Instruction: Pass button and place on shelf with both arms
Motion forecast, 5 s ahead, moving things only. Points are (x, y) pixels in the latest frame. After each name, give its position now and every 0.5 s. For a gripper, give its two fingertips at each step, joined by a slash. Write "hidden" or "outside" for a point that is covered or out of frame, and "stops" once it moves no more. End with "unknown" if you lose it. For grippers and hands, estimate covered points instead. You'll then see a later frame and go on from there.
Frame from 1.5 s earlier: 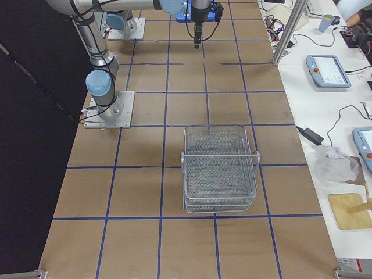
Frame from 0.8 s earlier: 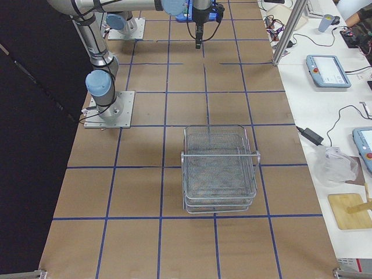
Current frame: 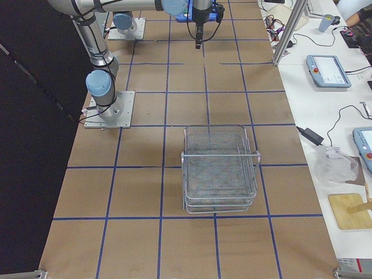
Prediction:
robot's left gripper: (202, 0)/(203, 7) (205, 6)/(204, 12) (201, 7)/(200, 13) (195, 13)/(195, 18) (196, 15)/(195, 18) (203, 9)/(201, 11) (214, 11)/(209, 12) (219, 22)/(214, 23) (218, 35)/(212, 35) (214, 44)/(208, 44) (210, 47)/(204, 47)
robot's right gripper: (198, 37)/(198, 48) (198, 37)/(197, 48) (198, 37)/(197, 49) (197, 37)/(197, 49) (197, 37)/(196, 49) (197, 37)/(196, 49) (198, 38)/(197, 50) (198, 40)/(202, 52) (198, 50)/(206, 63) (199, 47)/(212, 58) (197, 45)/(215, 47)

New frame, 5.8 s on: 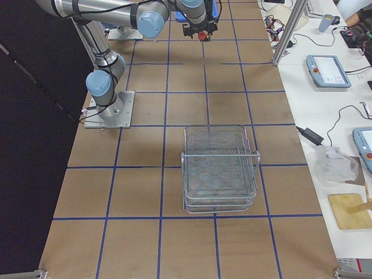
red push button: (203, 37) (203, 36) (203, 36) (202, 36) (202, 36) (201, 36) (201, 36) (202, 36) (203, 37) (206, 53) (216, 86)
robot's left gripper: (207, 43)/(201, 44) (207, 42)/(201, 43) (207, 42)/(201, 43) (206, 43)/(200, 43) (205, 42)/(199, 43) (205, 42)/(199, 43) (205, 42)/(199, 43) (206, 42)/(198, 42) (210, 36)/(195, 37) (217, 29)/(201, 31) (219, 19)/(205, 24)
robot's right gripper: (192, 39)/(210, 37) (192, 36)/(210, 32) (190, 37)/(207, 34) (190, 36)/(207, 32) (191, 35)/(208, 32) (192, 36)/(208, 33) (197, 34)/(205, 32) (199, 33)/(207, 32) (199, 34)/(207, 32) (203, 52)/(211, 51) (211, 87)/(220, 87)

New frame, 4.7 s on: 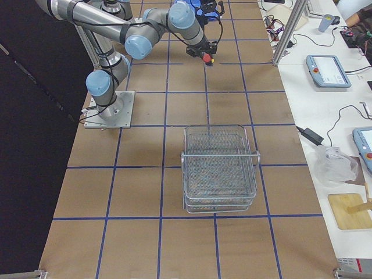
red push button: (208, 59) (220, 99) (223, 124) (223, 137) (221, 139) stops
robot's left gripper: (219, 25)/(204, 29) (217, 15)/(205, 21) (206, 3)/(199, 8) outside/(194, 0) outside stops
robot's right gripper: (205, 63)/(213, 62) (216, 100)/(225, 99) (218, 129)/(228, 129) (218, 135)/(227, 135) (212, 137)/(223, 139) (203, 129)/(223, 133) (205, 93)/(223, 99) (206, 60)/(222, 67) (208, 35)/(218, 45) (205, 31)/(208, 43) (201, 39)/(200, 50)

